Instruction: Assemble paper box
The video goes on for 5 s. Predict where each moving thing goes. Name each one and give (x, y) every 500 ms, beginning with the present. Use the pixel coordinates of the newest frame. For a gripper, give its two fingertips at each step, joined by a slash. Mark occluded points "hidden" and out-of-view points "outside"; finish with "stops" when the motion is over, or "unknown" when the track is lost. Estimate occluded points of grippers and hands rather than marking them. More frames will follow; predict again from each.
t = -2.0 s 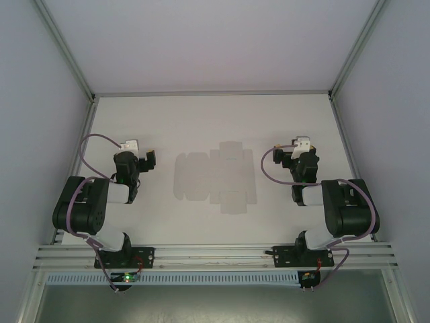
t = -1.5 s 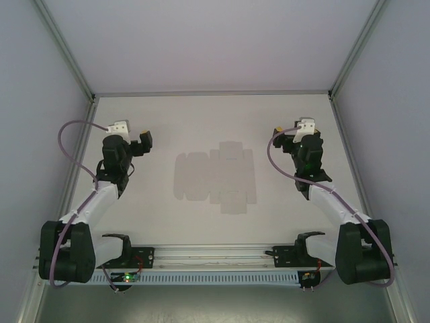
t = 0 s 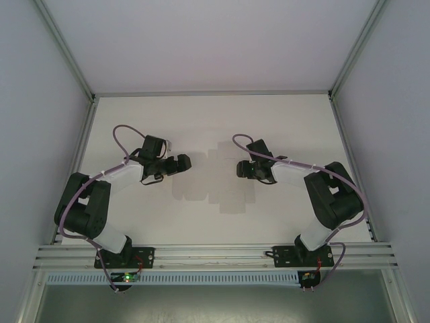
white cardboard box blank: (216, 177) (216, 177) (217, 176) (218, 175) (217, 172) (219, 172) (220, 159) (221, 153) (220, 152) (217, 153) (211, 154)
robot's left gripper: (172, 170)/(190, 164) (171, 174)/(190, 168) (177, 174)/(194, 167) (182, 172)/(196, 163) (200, 161)/(208, 157) (197, 161)/(198, 161) (191, 155)/(191, 155) (188, 151)/(188, 151) (186, 150)/(186, 150) (192, 155)/(192, 155) (187, 160)/(188, 160)
robot's right gripper: (240, 169)/(251, 169) (247, 169)/(252, 169) (248, 168)/(252, 169) (253, 169)/(256, 169) (250, 170)/(253, 170) (250, 176)/(257, 177) (253, 166)/(266, 167) (254, 159)/(258, 160) (259, 158)/(259, 158) (246, 154)/(246, 154) (238, 142)/(238, 142)

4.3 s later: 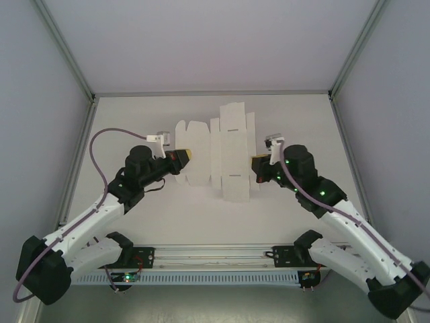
white cardboard box blank: (219, 153) (213, 154) (208, 154) (215, 166) (220, 189) (222, 190) (220, 185) (221, 187) (221, 189) stops
robot's left gripper: (191, 152)/(191, 152) (190, 159)/(190, 159) (178, 177)/(188, 174) (156, 183)/(175, 178) (147, 179)/(167, 174) (149, 180)/(171, 176) (173, 158)/(194, 167) (193, 152)/(204, 163) (198, 157)/(204, 163) (203, 160)/(207, 164) (208, 161)/(208, 161)
robot's right gripper: (251, 157)/(251, 157) (243, 148)/(244, 148) (230, 136)/(230, 136) (228, 149)/(228, 149) (232, 167)/(232, 167) (230, 160)/(230, 160) (227, 159)/(227, 159) (226, 161)/(226, 161) (228, 161)/(228, 161) stops

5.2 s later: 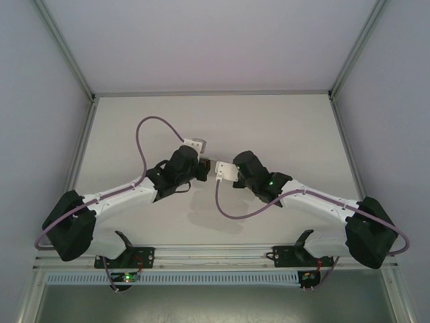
robot's left gripper: (210, 162)/(211, 162) (206, 159)/(213, 158) (156, 162)/(177, 159) (164, 180)/(181, 178) (183, 175)/(193, 177) (193, 175)/(199, 177) (195, 176)/(201, 179) (192, 175)/(201, 182) (197, 180)/(201, 184) (201, 181)/(201, 181) (200, 182)/(201, 182)

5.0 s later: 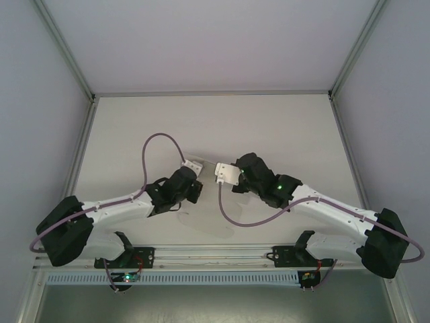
white cardboard box blank: (215, 194) (213, 192) (214, 190) (216, 188) (216, 176) (216, 175) (215, 175) (213, 178) (212, 177) (213, 172) (214, 167)
robot's left gripper: (200, 183)/(200, 183) (206, 176)/(206, 176) (206, 178)/(207, 178) (190, 175)/(211, 178) (147, 176)/(171, 171) (187, 188)/(195, 188) (198, 191)/(198, 191) (197, 191)/(198, 191) (177, 177)/(194, 176) (145, 149)/(166, 140) (153, 147)/(174, 139)
robot's right gripper: (228, 168)/(228, 168) (234, 172)/(234, 172) (234, 172)/(234, 172) (232, 164)/(232, 164) (224, 155)/(224, 155) (221, 154)/(221, 154) (218, 157)/(218, 157) (217, 166)/(217, 165) (216, 162)/(216, 162) (218, 155)/(218, 155) (221, 147)/(221, 147)

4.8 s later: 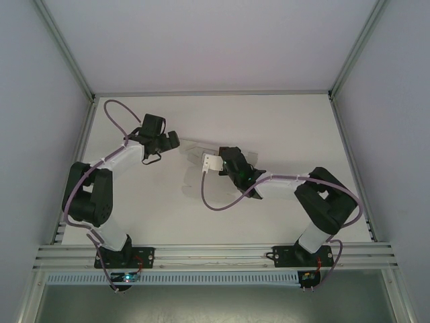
white cardboard box blank: (214, 168) (214, 166) (216, 167) (219, 170) (221, 172) (221, 174) stops
robot's left gripper: (153, 147)/(174, 139) (152, 138)/(172, 130) (169, 140)/(181, 136) (180, 150)/(186, 148) (193, 156)/(196, 156) (194, 164)/(197, 164) (191, 172)/(196, 172) (198, 171)/(207, 172) (197, 174)/(204, 177) (202, 167)/(202, 167) (193, 165)/(194, 165)
robot's right gripper: (220, 149)/(220, 149) (222, 145)/(222, 145) (222, 145)/(222, 145) (223, 148)/(223, 148) (222, 151)/(222, 151) (223, 152)/(223, 152) (223, 153)/(223, 153) (226, 155)/(226, 155) stops

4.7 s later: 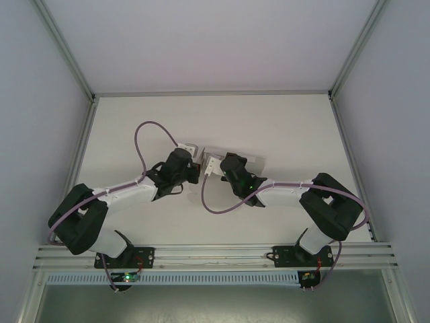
white cardboard box blank: (224, 175) (223, 176) (223, 177) (221, 177) (220, 178) (219, 178) (216, 178) (215, 178) (214, 178) (214, 179) (217, 180)
robot's left gripper: (199, 166)/(200, 166) (198, 164)/(198, 164) (198, 162)/(198, 162) (197, 165)/(200, 165) (200, 164)/(202, 164) (201, 163)/(201, 163) (191, 162)/(191, 161) (184, 164)/(191, 162) (148, 158)/(164, 151) (163, 159)/(176, 154) (192, 165)/(201, 167)

